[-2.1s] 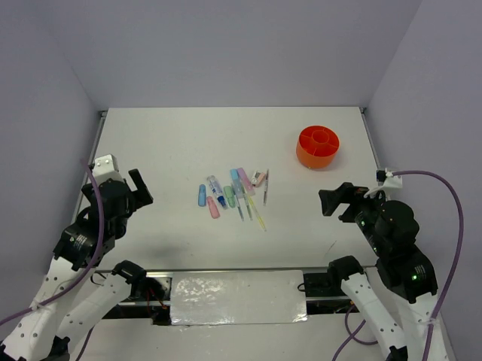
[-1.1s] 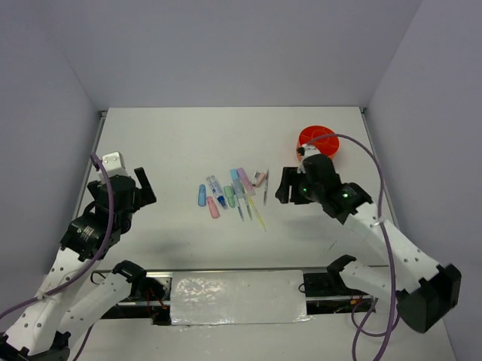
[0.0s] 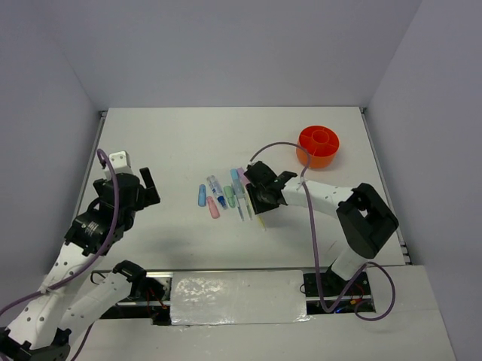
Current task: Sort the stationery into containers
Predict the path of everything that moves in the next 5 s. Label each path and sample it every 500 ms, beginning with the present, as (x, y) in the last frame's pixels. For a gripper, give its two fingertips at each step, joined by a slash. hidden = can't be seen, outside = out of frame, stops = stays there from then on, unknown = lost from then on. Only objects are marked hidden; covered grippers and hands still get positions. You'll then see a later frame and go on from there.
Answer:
blue pen: (238, 204) (238, 204) hidden hidden hidden hidden hidden (253, 199) (263, 194) (270, 191) hidden
robot's left gripper: (124, 194)/(153, 187) (187, 207)/(213, 203) (226, 213)/(247, 208) (228, 210)/(241, 207) (235, 208)/(239, 207) (237, 211)/(240, 210) (241, 215)/(243, 215) (249, 215)/(251, 215) (256, 214)/(259, 214) (226, 210)/(251, 212) (191, 220)/(217, 222)
robot's right gripper: (256, 211)/(265, 208) (269, 189)/(281, 187) (288, 188)/(304, 187) (288, 193)/(304, 191) (286, 194)/(301, 192) (286, 193)/(301, 191) (284, 188)/(299, 188) (258, 189)/(273, 190) (255, 194)/(256, 194) (285, 161)/(287, 161) (326, 115)/(328, 115)

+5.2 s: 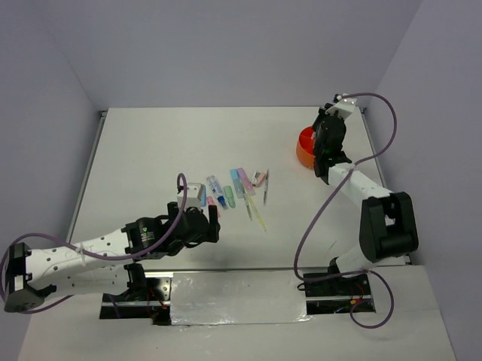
green pen: (247, 203) (247, 203) (247, 203) hidden (249, 201) (246, 208) (245, 212) (253, 198) (283, 168) hidden hidden
robot's left gripper: (193, 223)/(219, 226) (203, 222)/(228, 227) (217, 216)/(243, 218) (240, 212)/(256, 211) (241, 207)/(252, 206) (244, 208)/(246, 208) (246, 220)/(249, 220) (250, 215)/(252, 215) (230, 213)/(254, 216) (215, 221)/(239, 225) (216, 218)/(239, 224)
robot's right gripper: (326, 110)/(328, 111) (330, 110)/(333, 111) (322, 108)/(343, 115) (317, 126)/(336, 134) (304, 164)/(321, 169) (299, 167)/(316, 171) (255, 186)/(272, 187) (244, 190)/(254, 191) (270, 165)/(271, 165) (334, 108)/(336, 109) (332, 110)/(334, 110)

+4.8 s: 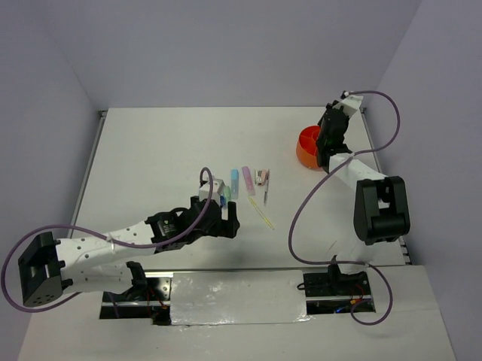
yellow pen: (261, 213) (261, 213) (261, 213) hidden hidden hidden hidden (245, 207) (254, 197) (304, 138) hidden
robot's left gripper: (215, 219)/(238, 224) (218, 218)/(242, 224) (242, 210)/(266, 209) (256, 221)/(275, 218) (248, 220)/(266, 216) (243, 222)/(244, 222) (233, 234)/(235, 234) (241, 221)/(243, 221) (230, 217)/(251, 223) (211, 221)/(235, 223) (211, 220)/(235, 226)
robot's right gripper: (334, 110)/(336, 111) (324, 107)/(342, 114) (327, 95)/(350, 107) (310, 156)/(331, 164) (308, 162)/(329, 168) (303, 167)/(321, 170) (259, 192)/(276, 191) (238, 201)/(256, 202) (245, 193)/(246, 193) (329, 106)/(331, 107) (338, 100)/(340, 101)

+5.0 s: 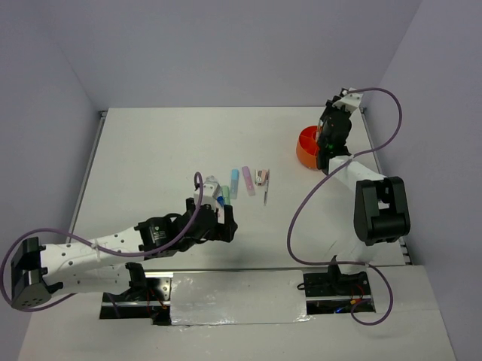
grey pen: (267, 187) (267, 187) hidden (267, 188) (268, 191) (263, 210) (274, 204) (281, 194) (313, 143) (323, 137) hidden
robot's left gripper: (212, 219)/(236, 225) (217, 210)/(241, 215) (250, 190)/(274, 194) (260, 193)/(275, 196) (268, 195)/(268, 195) (262, 217)/(262, 217) (271, 212)/(272, 212) (256, 203)/(275, 212) (218, 208)/(241, 215) (206, 210)/(230, 217) (199, 213)/(224, 217)
robot's right gripper: (338, 100)/(340, 101) (327, 103)/(345, 110) (338, 96)/(361, 107) (322, 145)/(342, 156) (317, 150)/(337, 159) (296, 166)/(314, 175) (272, 183)/(283, 187) (276, 177)/(277, 178) (334, 111)/(336, 111) (336, 107)/(337, 107) (322, 106)/(342, 112)

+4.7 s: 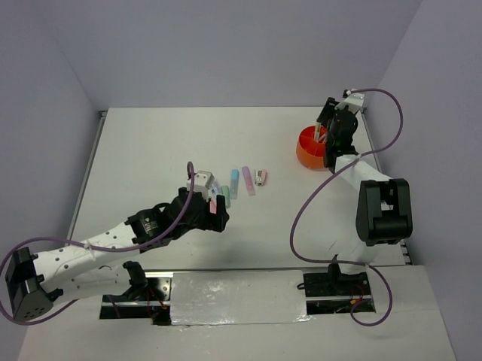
short blue correction tape: hidden hidden (202, 195) (200, 195) (200, 195) (201, 194) (206, 197) (213, 202) (274, 164) (333, 132) (346, 126)
robot's left gripper: (204, 210)/(228, 216) (193, 213)/(219, 214) (194, 198)/(213, 196) (193, 198)/(203, 197) (195, 199)/(205, 198) (189, 211)/(196, 210) (205, 201)/(211, 203) (211, 203)/(216, 207) (201, 199)/(220, 205) (200, 215)/(219, 218) (203, 219)/(221, 224)
robot's right gripper: (327, 106)/(341, 110) (320, 105)/(340, 113) (277, 180)/(297, 183) (278, 191)/(296, 192) (277, 194)/(294, 195) (267, 195)/(286, 195) (228, 189)/(247, 189) (210, 194)/(216, 194) (260, 159)/(263, 160) (355, 118)/(358, 119) (349, 111)/(352, 111)

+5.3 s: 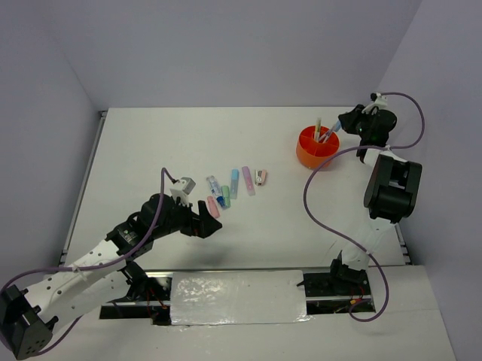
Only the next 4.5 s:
grey pen: (328, 135) (328, 135) (318, 132) (318, 132) hidden (318, 132) (318, 132) (318, 132) (318, 132) hidden
short blue correction tape: (338, 125) (333, 134) hidden hidden hidden hidden hidden hidden hidden hidden
short pink correction tape: (213, 208) (213, 208) (213, 208) hidden hidden (213, 208) hidden (208, 209) hidden (273, 164)
robot's left gripper: (203, 219)/(221, 224) (203, 219)/(221, 224) (204, 219)/(222, 225) (200, 213)/(222, 212) (200, 213)/(221, 211) (203, 210)/(217, 208) (202, 221)/(209, 220) (206, 215)/(212, 216) (206, 211)/(212, 212) (187, 209)/(210, 210)
robot's right gripper: (340, 116)/(343, 116) (334, 126)/(336, 127) (332, 121)/(343, 122) (343, 103)/(359, 112) (281, 146)/(301, 150) (278, 161)/(297, 163) (254, 170)/(274, 169) (202, 203)/(221, 202) (202, 201)/(204, 201) (280, 145)/(283, 145)

